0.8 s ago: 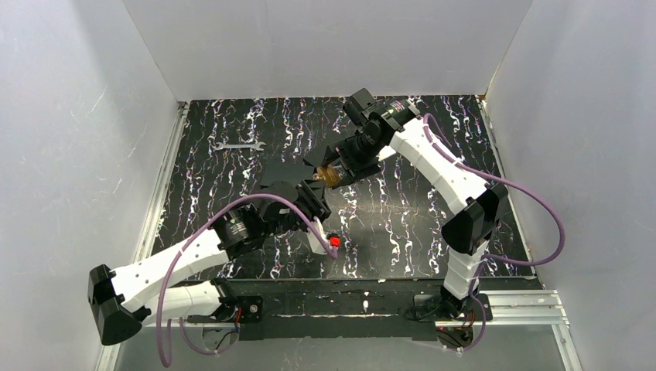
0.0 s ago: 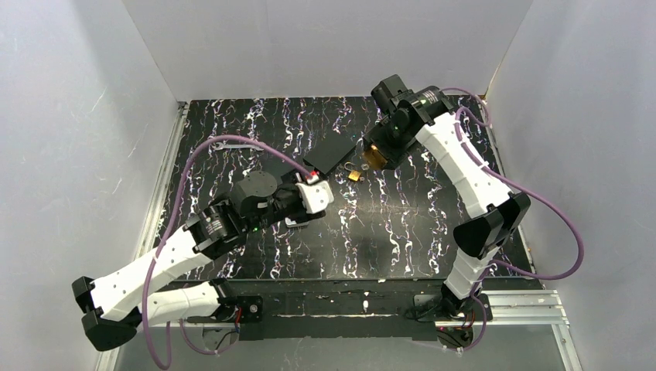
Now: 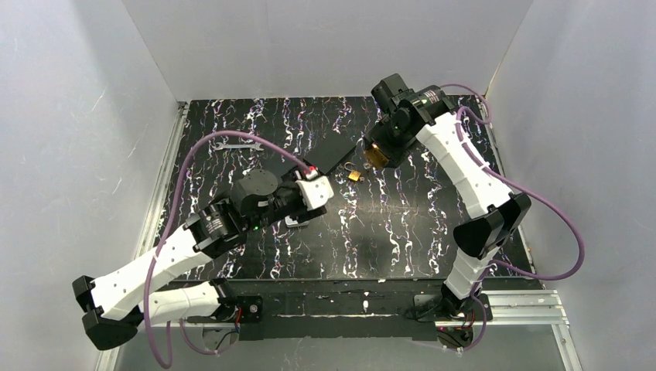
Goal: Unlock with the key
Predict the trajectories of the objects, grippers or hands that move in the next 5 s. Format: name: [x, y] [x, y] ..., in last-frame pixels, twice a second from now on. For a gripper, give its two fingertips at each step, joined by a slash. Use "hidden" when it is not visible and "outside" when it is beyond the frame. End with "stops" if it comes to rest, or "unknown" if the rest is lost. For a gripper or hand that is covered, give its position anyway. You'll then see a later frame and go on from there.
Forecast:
large brass padlock: [376, 155] [380, 146] [377, 141] [372, 139] [369, 138] [368, 138] [367, 135] stops
robot's left gripper: [317, 175]/[325, 194] [326, 171]/[335, 180] [341, 164]/[348, 168] [346, 157]/[352, 158] [351, 152]/[355, 153] [357, 148]/[359, 148] [358, 146]/[358, 146] [360, 138]/[361, 138] [351, 143]/[360, 145] [357, 146]/[361, 147] [363, 145]/[363, 145]
robot's right gripper: [370, 149]/[386, 165] [380, 140]/[399, 153] [367, 136]/[386, 148] [361, 131]/[379, 144] [358, 131]/[376, 143] [357, 133]/[375, 145] [355, 130]/[372, 143] stops

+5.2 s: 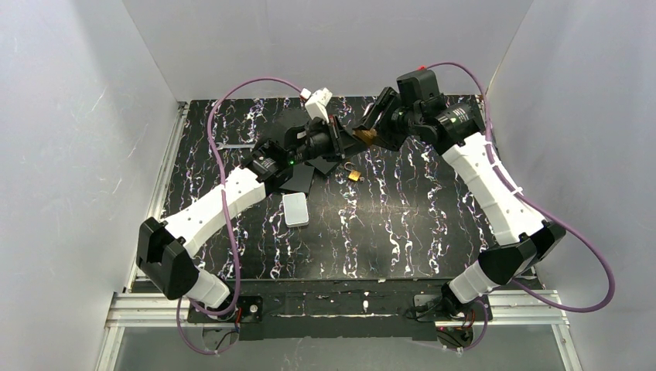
large brass padlock: [367, 132] [353, 108] [350, 102] [349, 92] [343, 77] [342, 75] [344, 76] [347, 83] [348, 99] [349, 107] [349, 111]
robot's left gripper: [363, 145]/[363, 145] [358, 137]/[358, 137] [349, 126]/[349, 126] [346, 120]/[346, 120] [345, 111]/[345, 111] [341, 99]/[341, 99] [341, 102]/[341, 102] [343, 106]/[343, 106] [343, 113]/[343, 113] [342, 127]/[342, 127] [331, 125]/[339, 128]
robot's right gripper: [355, 126]/[372, 140] [351, 119]/[366, 133] [344, 106]/[356, 121] [342, 99]/[352, 114] [342, 90]/[350, 105] [347, 93]/[347, 94] [344, 90]/[347, 97] [340, 86]/[342, 94] [338, 95]/[340, 99] [340, 112]/[343, 116] [340, 116]/[344, 120]

